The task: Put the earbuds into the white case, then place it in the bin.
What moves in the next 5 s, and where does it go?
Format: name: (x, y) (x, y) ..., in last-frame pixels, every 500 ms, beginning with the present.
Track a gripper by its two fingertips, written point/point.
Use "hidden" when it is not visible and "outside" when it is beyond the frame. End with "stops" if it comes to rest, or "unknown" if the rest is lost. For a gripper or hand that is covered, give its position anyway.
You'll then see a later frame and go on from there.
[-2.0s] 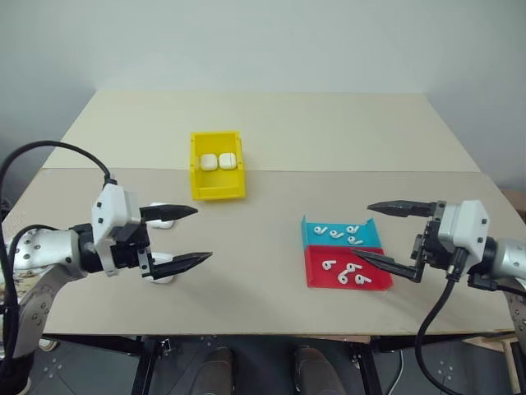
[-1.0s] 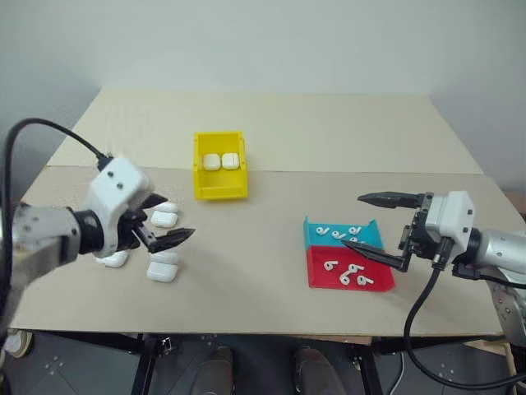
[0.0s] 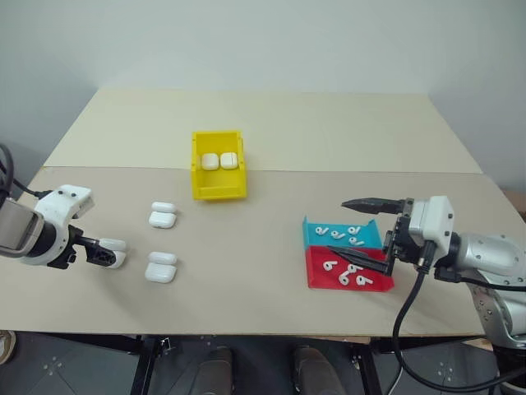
white earbud charging case: (110, 254) (110, 254) (110, 254) (108, 253) (120, 138) (233, 149) (249, 166) (266, 183) (275, 193) stops
left gripper: (85, 237)/(114, 260) (97, 244)/(128, 258) (98, 247)/(128, 259) (96, 253)/(122, 259) (111, 143)/(145, 144) (227, 149)/(253, 173) (245, 163)/(269, 191) (262, 177)/(285, 209) (272, 186)/(294, 219) stops
right gripper: (341, 204)/(327, 246) (342, 209)/(326, 250) (345, 206)/(330, 248) (346, 206)/(330, 248) (345, 197)/(325, 236) (356, 227)/(348, 267) (356, 239)/(353, 275) (355, 250)/(358, 282) (355, 259)/(361, 287) (357, 269)/(361, 285) (359, 276)/(361, 283)

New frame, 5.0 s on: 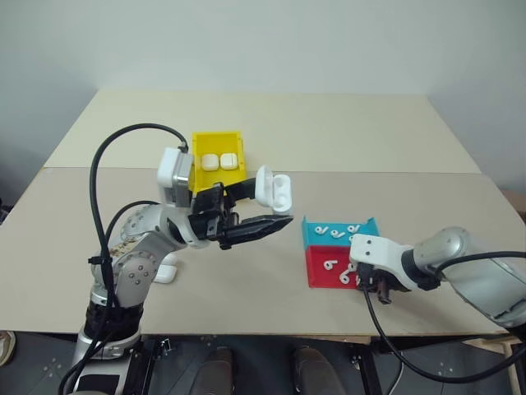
white earbud charging case: (274, 190) (280, 182) (292, 179) (297, 181) (295, 179) (292, 177) (283, 184) (281, 180) (279, 181) (277, 182) (275, 183)
white earbud: (362, 280) (348, 220) (328, 146) (307, 160) (301, 166) (298, 170) (289, 175) (286, 171) (283, 172) (280, 173) (278, 174)
left gripper: (270, 184)/(293, 217) (275, 177)/(300, 211) (289, 173)/(308, 207) (295, 175)/(313, 209) (293, 174)/(311, 207) (289, 172)/(307, 205) (281, 177)/(301, 210) (278, 174)/(300, 206) (275, 174)/(298, 206) (273, 174)/(295, 206) (271, 176)/(294, 208)
right gripper: (359, 276)/(361, 283) (346, 215)/(344, 225) (326, 139)/(319, 150) (306, 151)/(298, 163) (304, 151)/(292, 175) (309, 146)/(289, 191) (344, 160)/(330, 196) (324, 212)/(331, 227) (327, 216)/(334, 231) (330, 220)/(337, 235) (329, 222)/(336, 236)

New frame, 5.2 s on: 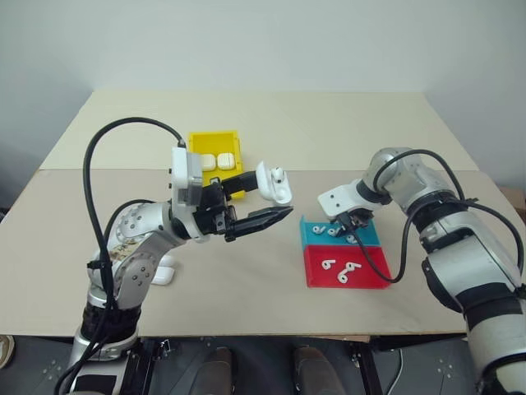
white earbud charging case: (275, 184) (273, 185) (273, 186) (272, 186) (274, 179) (279, 174) (288, 171) (287, 171) (286, 171) (292, 179) (304, 192)
white earbud: (278, 174) (277, 176) (276, 177) (276, 177) (278, 171) (284, 166) (293, 163) (293, 163) (292, 163) (296, 171) (303, 180)
white earbud: (336, 235) (332, 232) (331, 231) (332, 225) (340, 193) (338, 163) (308, 157) (295, 172) (293, 176) (298, 186) (306, 196)
left gripper: (270, 176)/(293, 208) (269, 178)/(292, 210) (268, 179)/(291, 211) (268, 178)/(291, 210) (270, 173)/(292, 205) (276, 168)/(296, 199) (286, 165)/(305, 196) (286, 165)/(304, 196) (285, 165)/(303, 197) (290, 171)/(307, 203) (302, 181)/(317, 212)
right gripper: (329, 222)/(335, 236) (327, 224)/(333, 237) (327, 226)/(331, 236) (329, 221)/(331, 229) (338, 189)/(336, 199) (338, 158)/(332, 168) (309, 151)/(302, 159) (299, 165)/(291, 175) (297, 171)/(291, 187) (304, 175)/(301, 190) (300, 177)/(299, 181)

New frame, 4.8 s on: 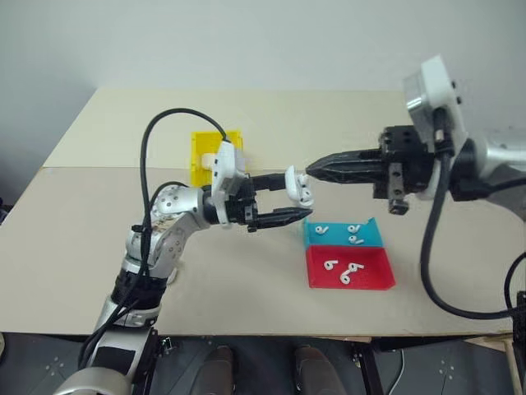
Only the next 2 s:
white earbud charging case: (300, 188) (311, 198) (278, 178) (246, 158) (227, 166)
left gripper: (298, 179)/(313, 211) (307, 184)/(322, 214) (271, 170)/(289, 190) (236, 156)/(256, 165) (205, 146)/(240, 142)
right gripper: (307, 168)/(306, 172) (290, 190)/(288, 195) (293, 187)/(291, 191) (295, 184)/(294, 187) (296, 182)/(295, 185)

